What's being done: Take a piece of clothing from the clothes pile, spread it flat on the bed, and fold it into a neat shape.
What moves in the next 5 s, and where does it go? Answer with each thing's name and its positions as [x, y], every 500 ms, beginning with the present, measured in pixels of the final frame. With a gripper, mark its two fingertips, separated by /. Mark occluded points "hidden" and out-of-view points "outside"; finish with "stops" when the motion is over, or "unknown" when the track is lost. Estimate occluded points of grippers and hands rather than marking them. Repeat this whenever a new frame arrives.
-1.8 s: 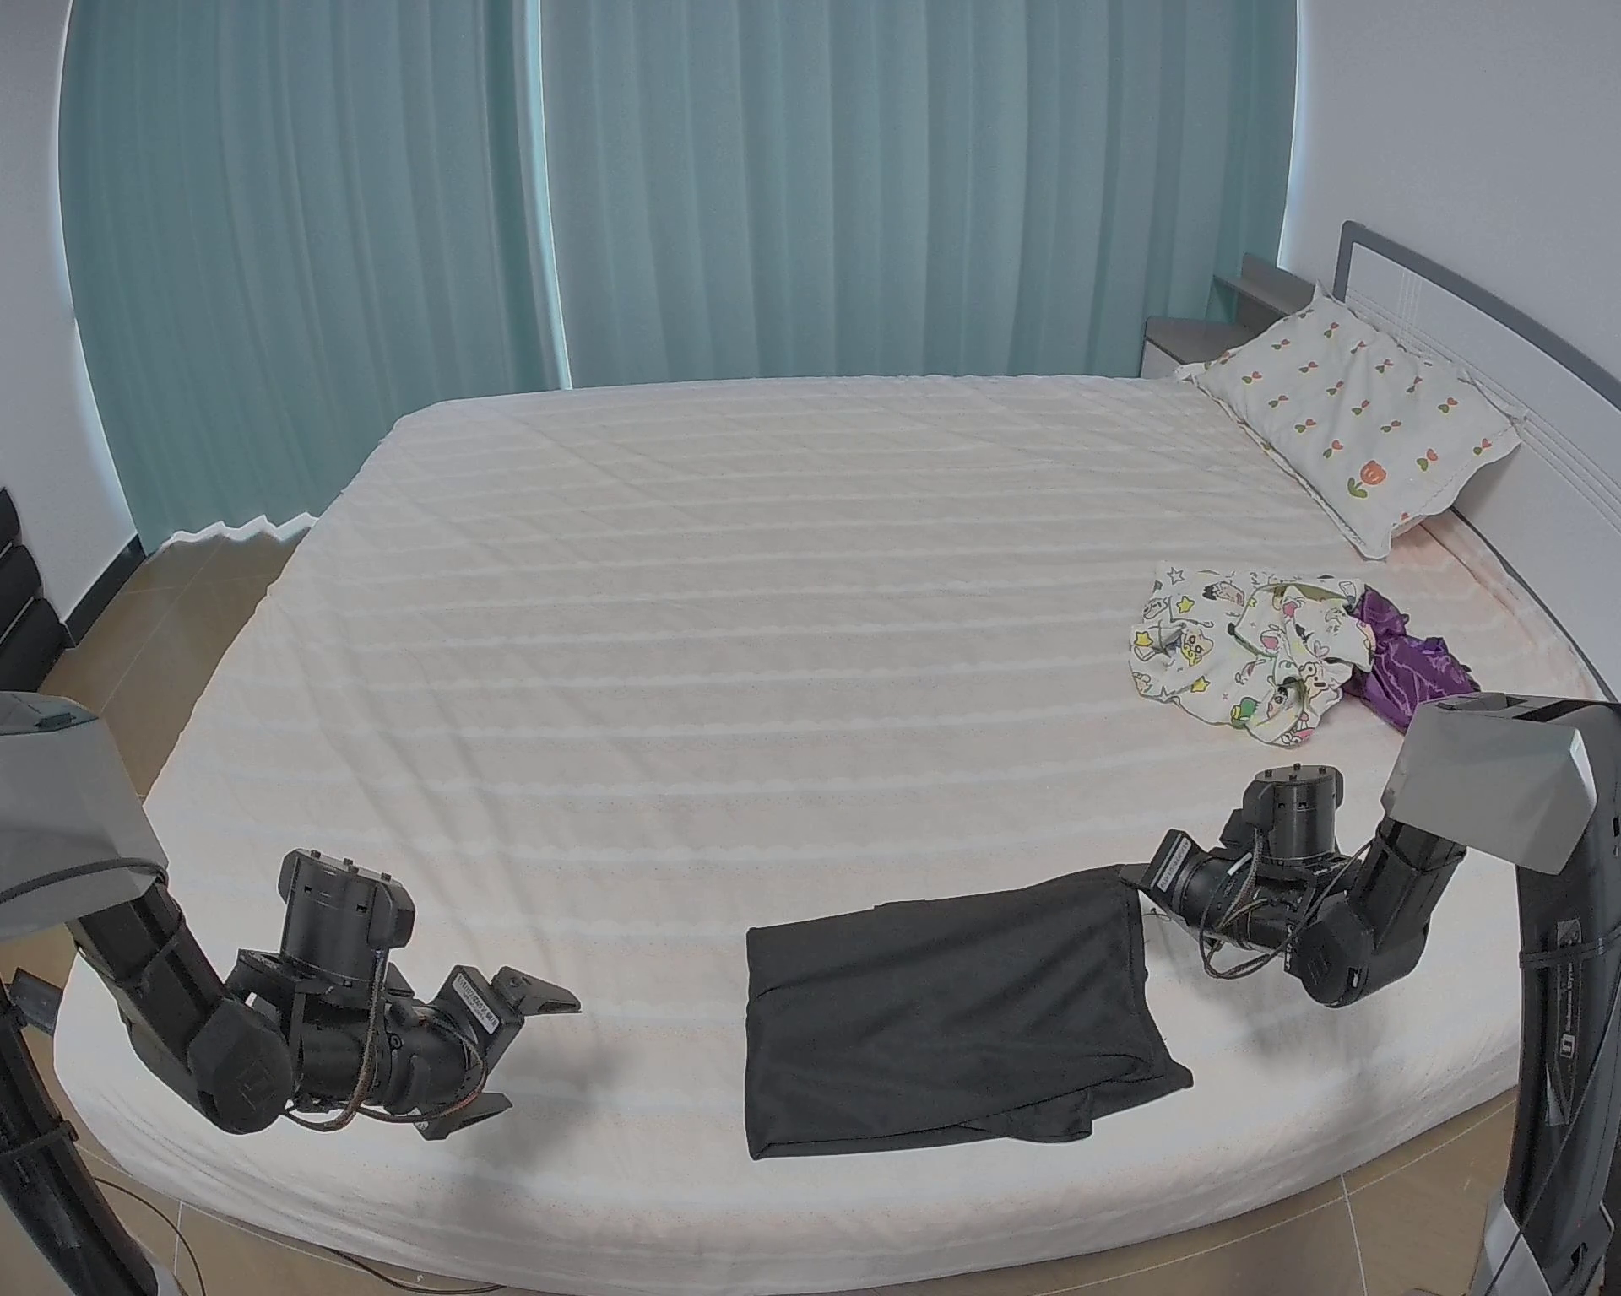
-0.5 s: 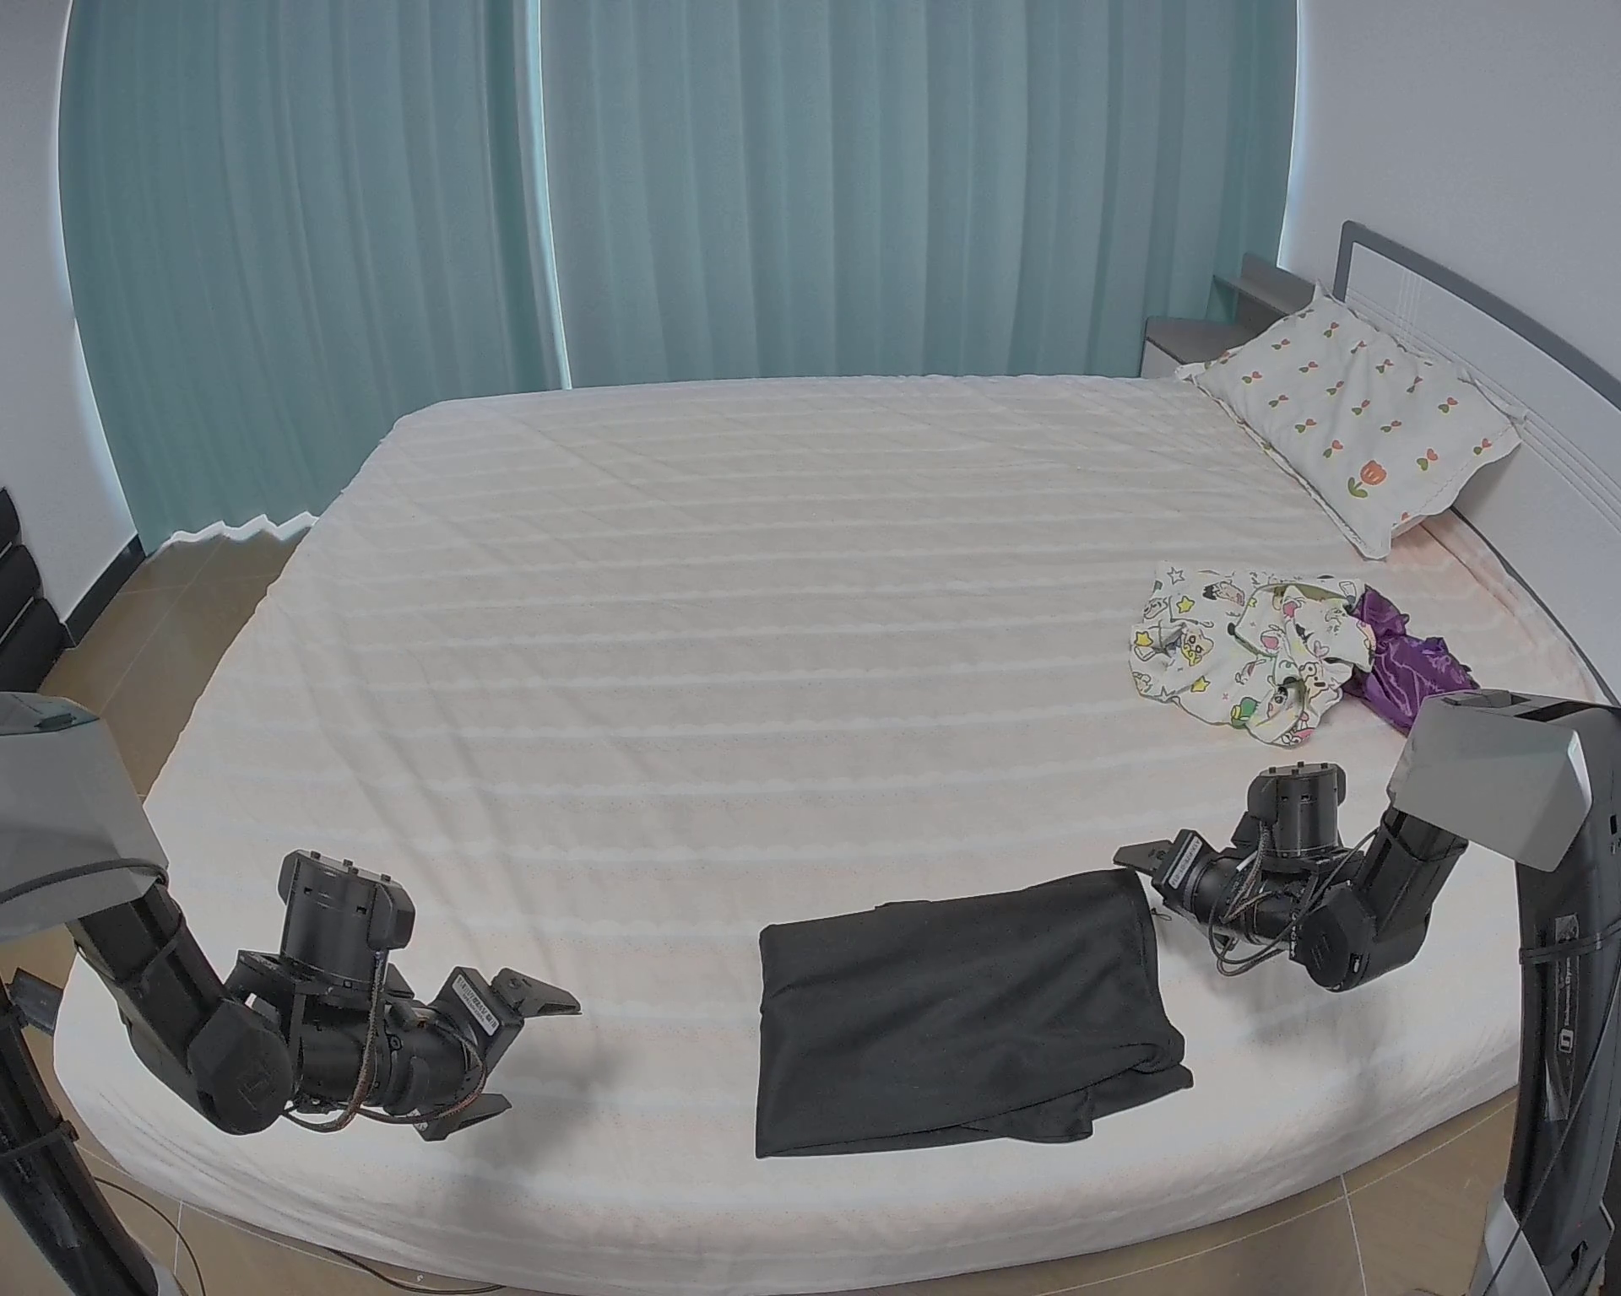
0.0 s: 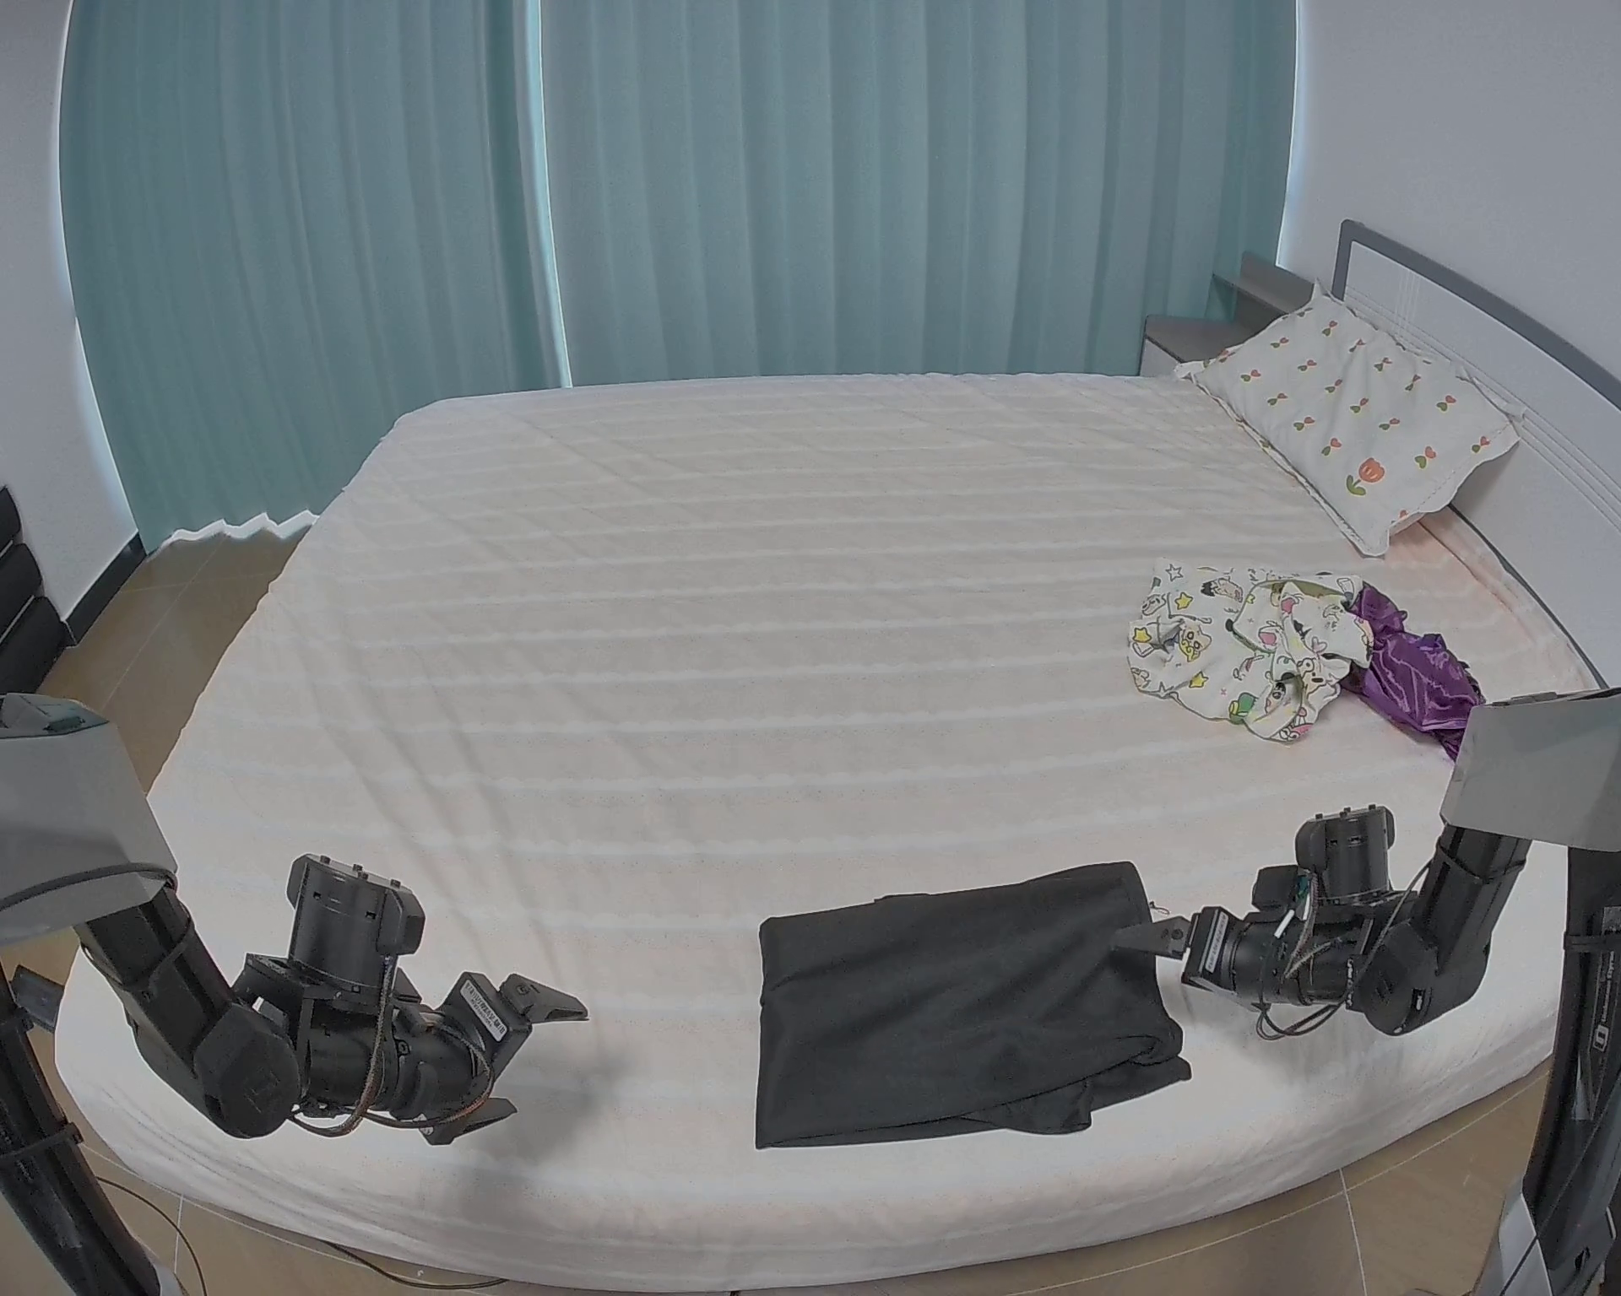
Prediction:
black folded garment: [963, 1010] [952, 947] [952, 939] [955, 942] [955, 942] [955, 942] [955, 942] [955, 942] [955, 942] [958, 954] [961, 967]
robot's right gripper: [1117, 937]/[1184, 974] [1109, 942]/[1176, 972] [1109, 945]/[1156, 967] [1149, 969]/[1153, 971] [1163, 984]/[1167, 985] [1131, 966]/[1198, 991] [1163, 879]/[1220, 930] [1131, 814]/[1180, 875] [1104, 811]/[1155, 869] [1104, 816]/[1153, 872] [1129, 844]/[1132, 847]

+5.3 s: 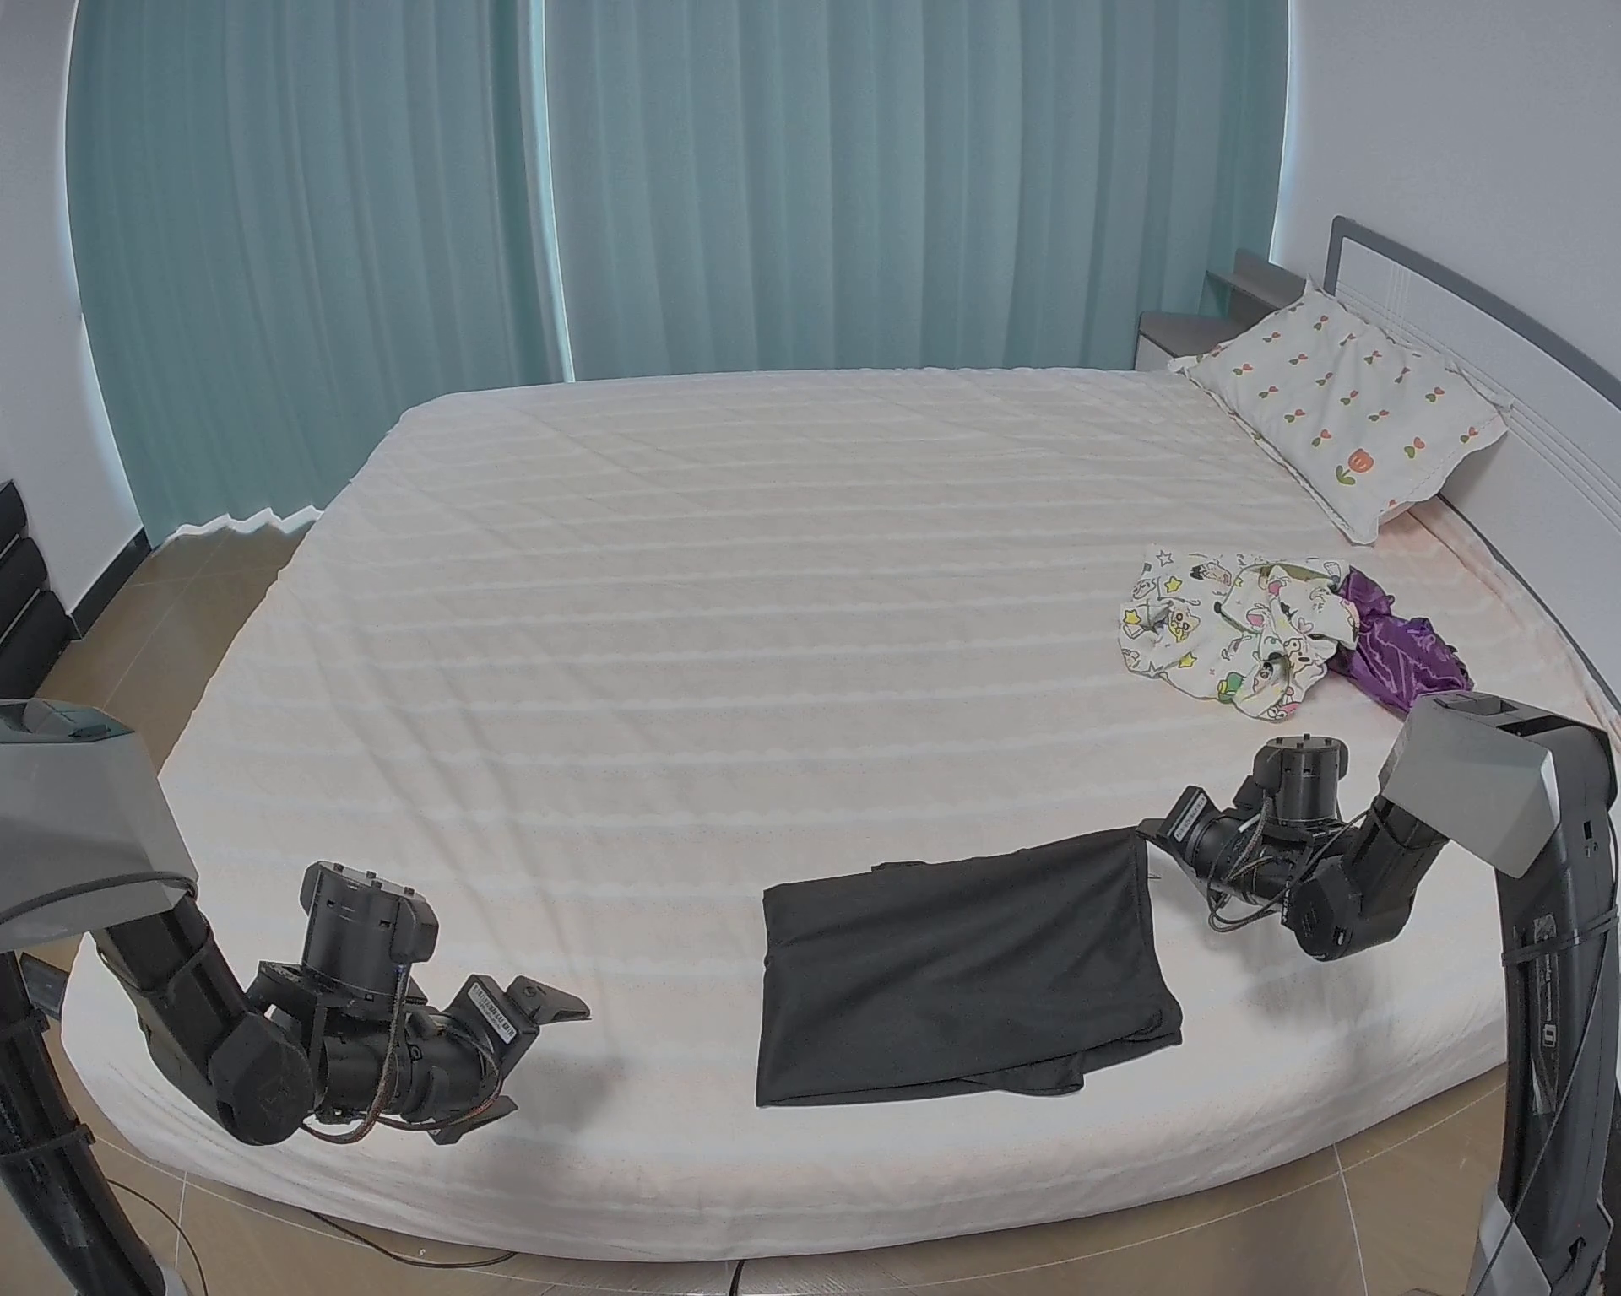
robot's right gripper: [1144, 825]/[1147, 828] [1123, 804]/[1171, 863] [1108, 945]/[1177, 971] [1134, 1007]/[1159, 1011] [1181, 1056]/[1186, 1055] [1170, 1036]/[1222, 1033] [1135, 868]/[1199, 914] [1092, 837]/[1150, 892] [1124, 863]/[1127, 866] [1138, 840]/[1141, 843] [1126, 807]/[1176, 867]

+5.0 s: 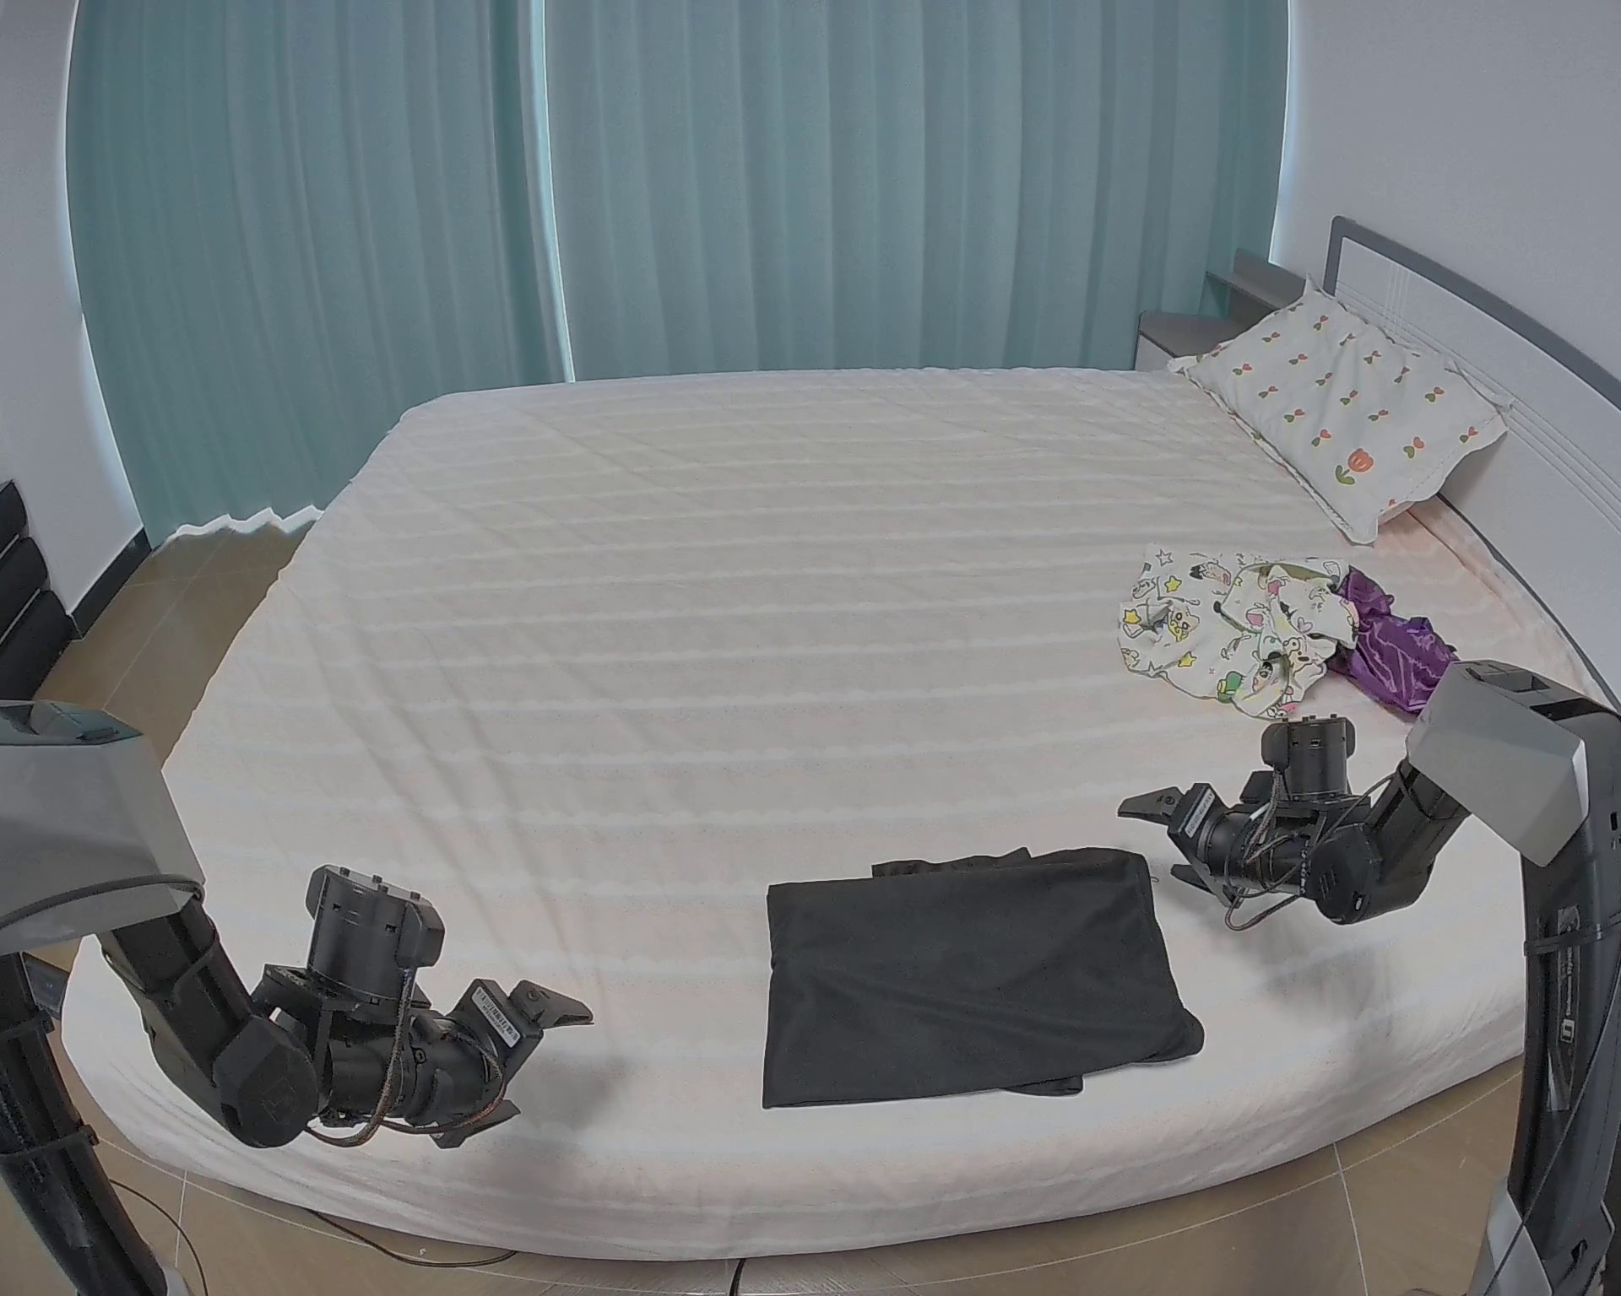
black folded garment: [970, 977] [961, 978] [900, 982] [833, 993] [833, 999] stops
robot's left gripper: [515, 1106]/[586, 1016] [515, 1112]/[588, 1023] [510, 1111]/[584, 1023] [536, 1045]/[626, 975] [591, 1017]/[694, 988] [621, 1031]/[719, 1000] [675, 1011]/[707, 1001] [667, 1010]/[674, 1007] [645, 1009]/[652, 1006] [635, 1005]/[641, 1002] [628, 1001]/[635, 999]
robot's right gripper: [1126, 807]/[1176, 867] [1145, 830]/[1194, 895] [1179, 871]/[1226, 934] [1174, 877]/[1221, 940] [1163, 888]/[1212, 947] [1149, 901]/[1201, 957] stops

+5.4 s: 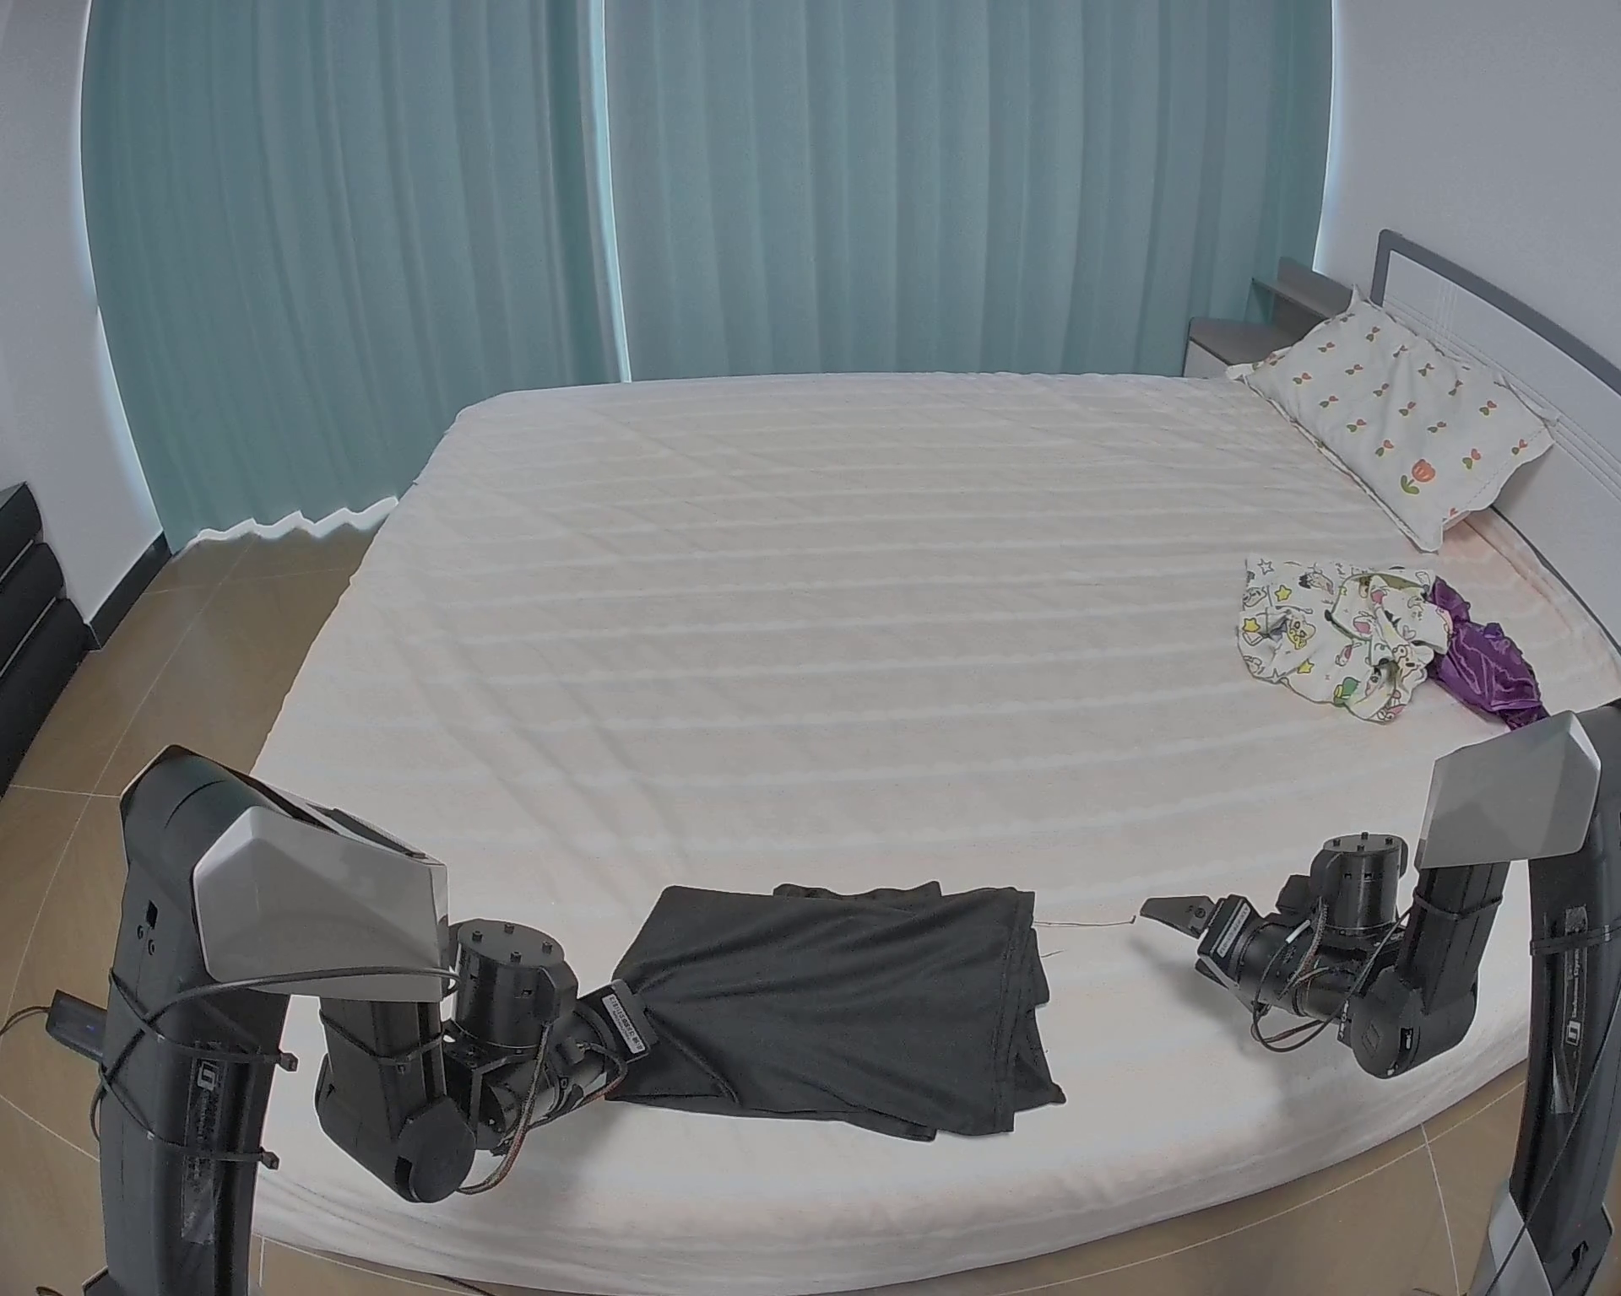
robot's left gripper: [626, 1003]/[633, 1000] [625, 1005]/[632, 1002] [583, 1035]/[677, 994] [584, 1037]/[679, 997] [572, 1018]/[662, 971] [571, 997]/[644, 937] [568, 986]/[639, 924] stops
robot's right gripper: [1148, 905]/[1200, 961] [1146, 907]/[1199, 962] [1147, 907]/[1199, 962] [1139, 905]/[1192, 959] [1044, 932]/[1105, 984] [996, 977]/[1072, 1008] [956, 1064]/[1044, 1064] [940, 1095]/[1035, 1084] [1000, 1102]/[1008, 1101] [1037, 1101]/[1042, 1101] [1068, 1111]/[1074, 1111]

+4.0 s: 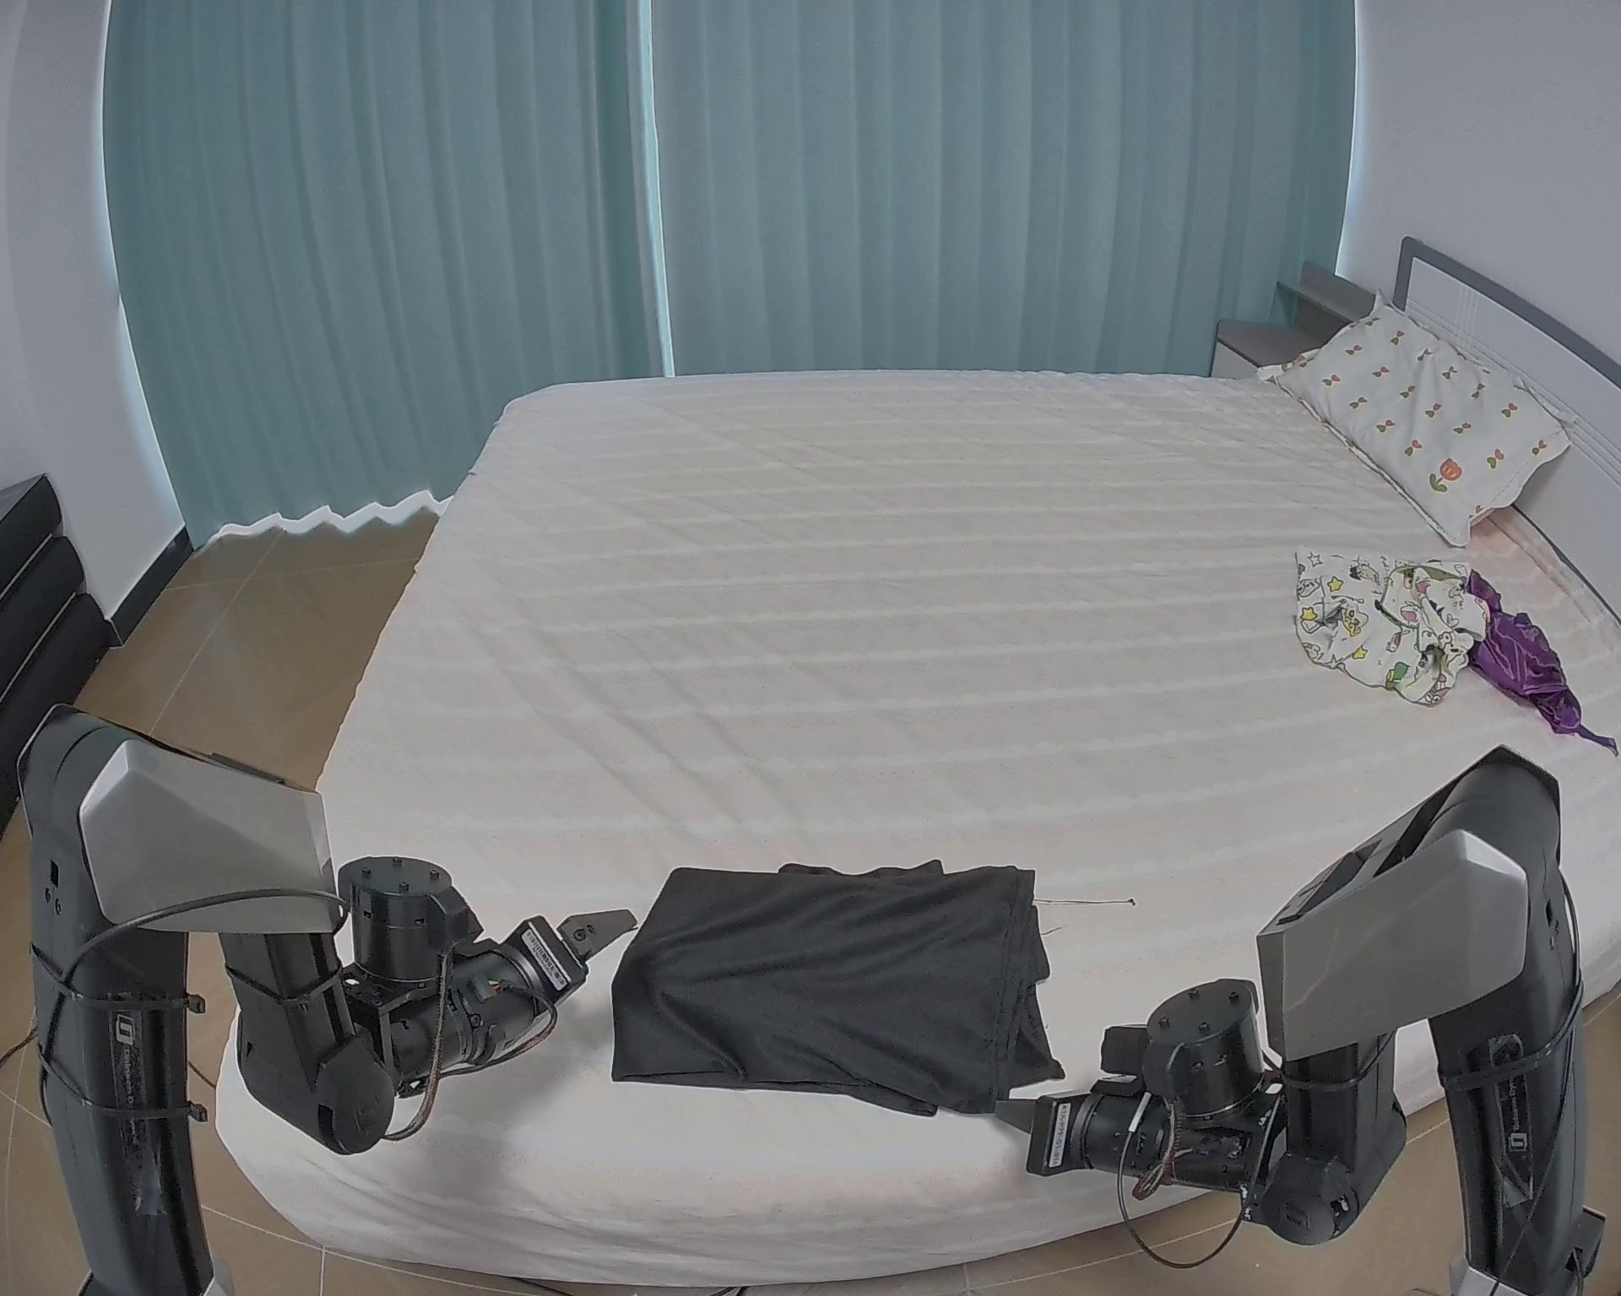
robot's left gripper: [560, 982]/[629, 919] [560, 983]/[630, 921] [560, 985]/[630, 923] [560, 986]/[630, 924] [562, 988]/[632, 926] [562, 992]/[633, 931] [562, 993]/[633, 932] [562, 993]/[634, 932] [562, 993]/[633, 932] [564, 999]/[633, 937] [528, 938]/[593, 869]
robot's right gripper: [1000, 1102]/[1008, 1101] [1037, 1101]/[1042, 1101] [1068, 1111]/[1074, 1111] [1023, 1067]/[1116, 1067] [1010, 889]/[1083, 930] [997, 854]/[1065, 901] [1033, 866]/[1037, 869] [1048, 843]/[1051, 846] [1033, 832]/[1076, 870] [1070, 769]/[1131, 836] [1170, 702]/[1231, 782]

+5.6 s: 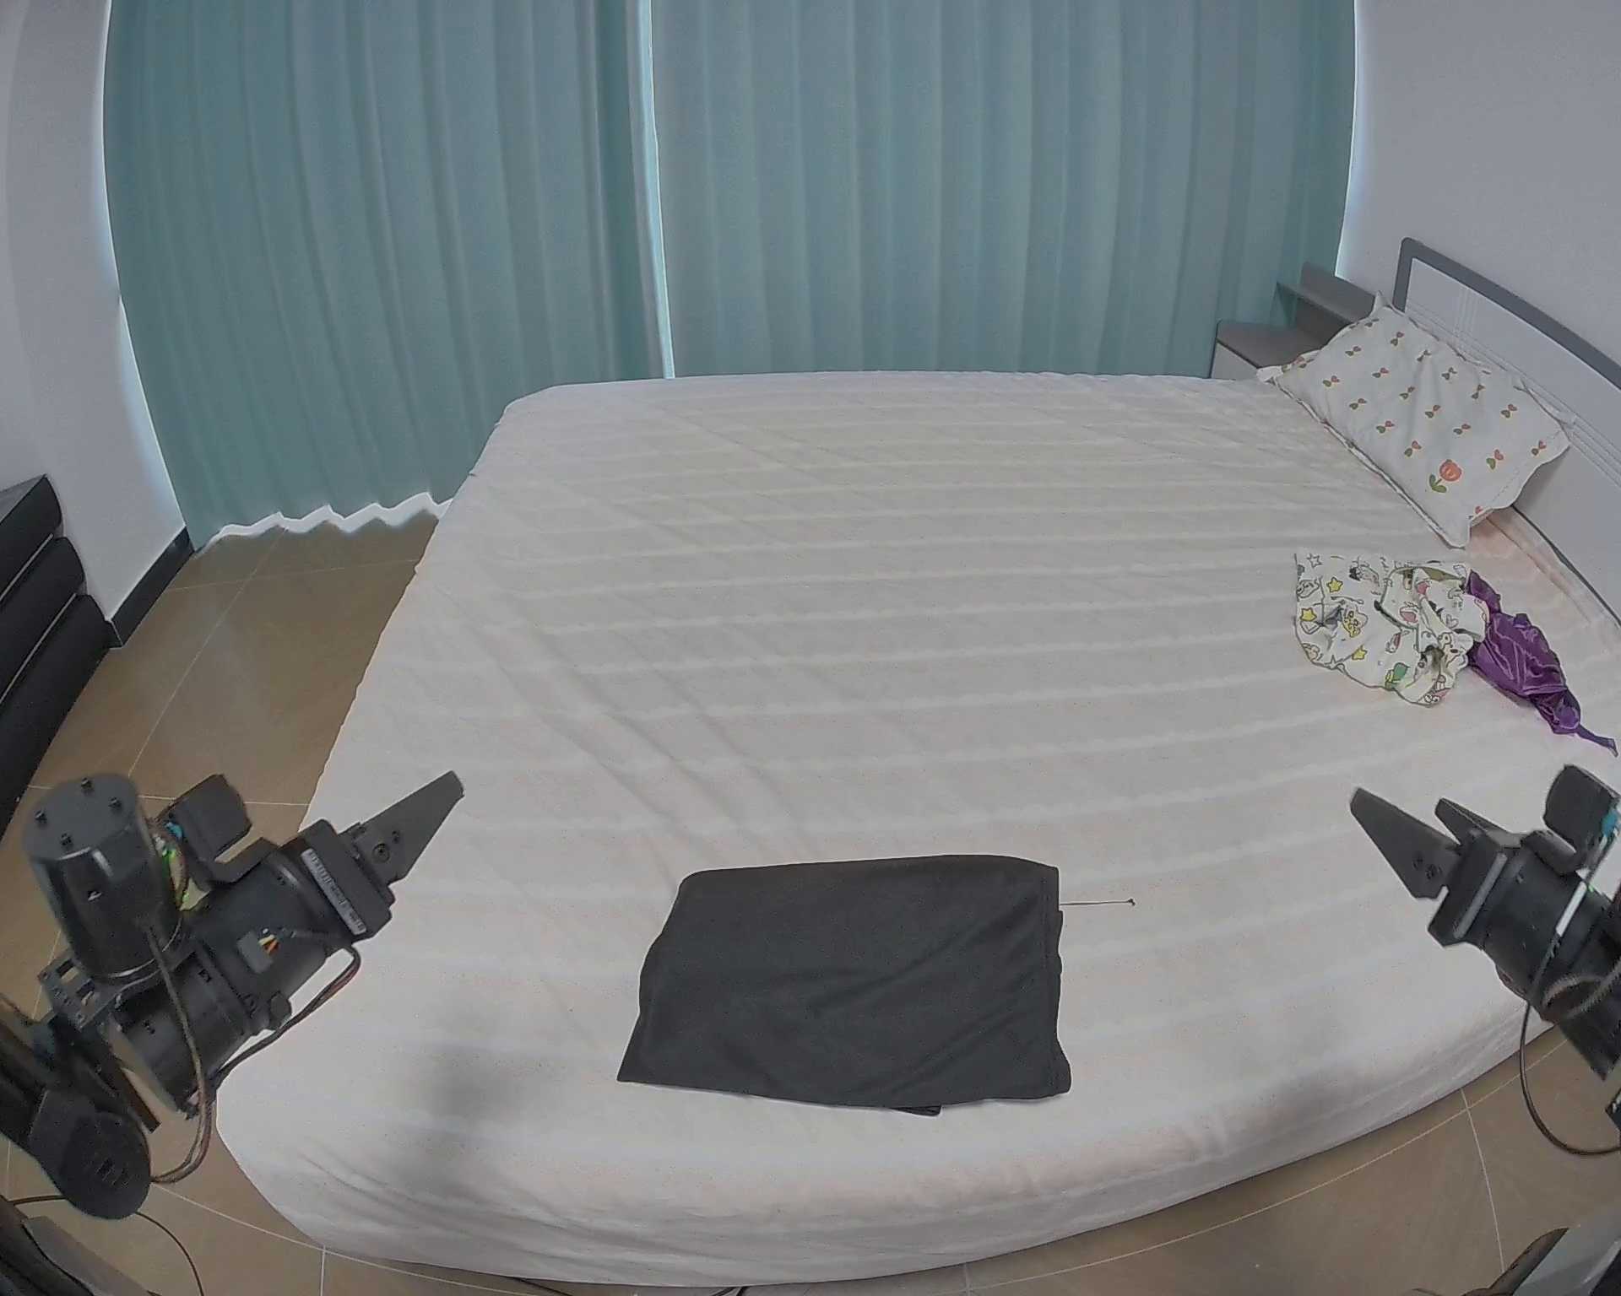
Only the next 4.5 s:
robot's left gripper: [359, 835]/[450, 786] [224, 948]/[315, 927] [103, 1027]/[192, 1046] [21, 1037]/[121, 1075] [5, 1062]/[101, 1098] outside/[104, 1098] [70, 1071]/[187, 1137] [82, 1081]/[199, 1148] stops
robot's right gripper: [1365, 798]/[1444, 809] [1450, 1021]/[1529, 975] [1491, 1100]/[1570, 1038] [1528, 1074]/outside [1527, 1072]/outside [1518, 1078]/[1614, 1016] [1509, 1096]/[1592, 1020] [1526, 1078]/[1619, 1024] [1500, 1105]/[1587, 1035] [1517, 1095]/[1606, 1033]

